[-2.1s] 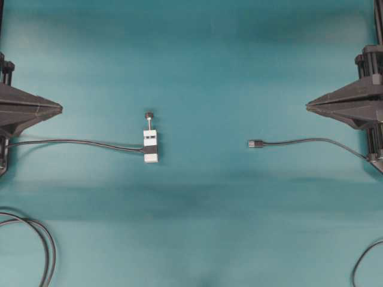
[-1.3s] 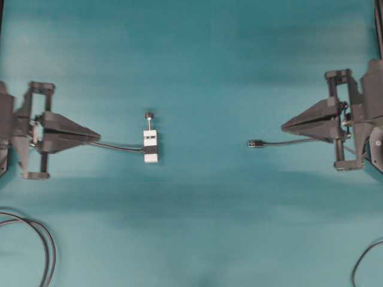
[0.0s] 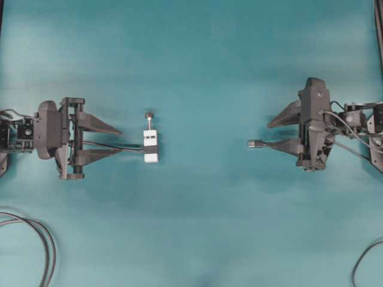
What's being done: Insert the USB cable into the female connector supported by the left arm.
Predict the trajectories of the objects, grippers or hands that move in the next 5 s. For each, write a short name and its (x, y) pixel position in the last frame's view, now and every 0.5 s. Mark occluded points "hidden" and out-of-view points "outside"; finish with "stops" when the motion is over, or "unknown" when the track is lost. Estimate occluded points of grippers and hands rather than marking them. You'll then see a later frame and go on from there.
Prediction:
black USB cable plug: (256, 143) (256, 143) (256, 143) (256, 142) (256, 142) (258, 142) (260, 142) (258, 134) (232, 135) (212, 140) hidden
robot's left gripper: (111, 142) (112, 139) (111, 143) (111, 144) (111, 144) (111, 146) (112, 146) (114, 146) (123, 147) (124, 148) (126, 145)
robot's right gripper: (276, 133) (271, 133) (268, 140) (269, 143) (271, 148) (270, 147) (267, 148) (271, 133) (239, 136) (217, 141) (198, 144)

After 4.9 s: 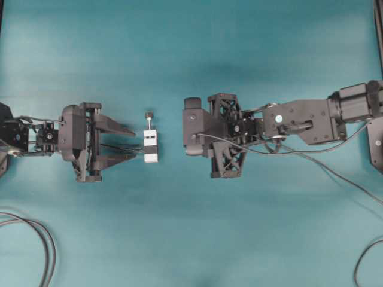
robot's left gripper: (125, 145) (130, 146) (130, 146) (131, 146) (133, 146) (133, 145) (133, 144) (133, 145) (134, 144) (136, 144) (138, 144)
robot's right gripper: (201, 143) (187, 146) (179, 147) (174, 147) (174, 148) (172, 148) (173, 149) (171, 149) stops

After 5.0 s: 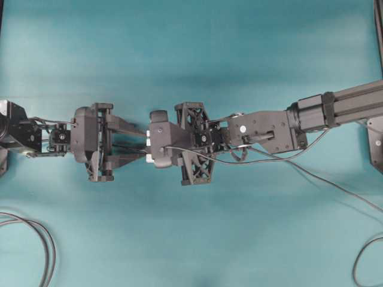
robot's left gripper: (138, 144) (140, 144) (145, 145) (144, 146) (142, 146) (135, 150) (116, 148) (83, 141) (47, 139) stops
robot's right gripper: (169, 150) (168, 150) (167, 150) (165, 149) (167, 150) (168, 149) (209, 146) (253, 137) (299, 124) (333, 111) (332, 117)

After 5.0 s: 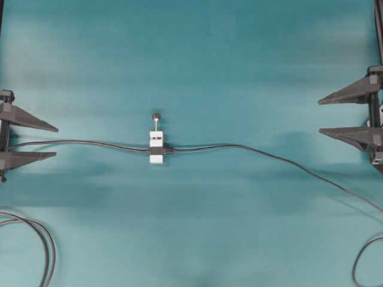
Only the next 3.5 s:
robot's right gripper: (332, 117) (336, 149) (334, 143) (332, 134) stops

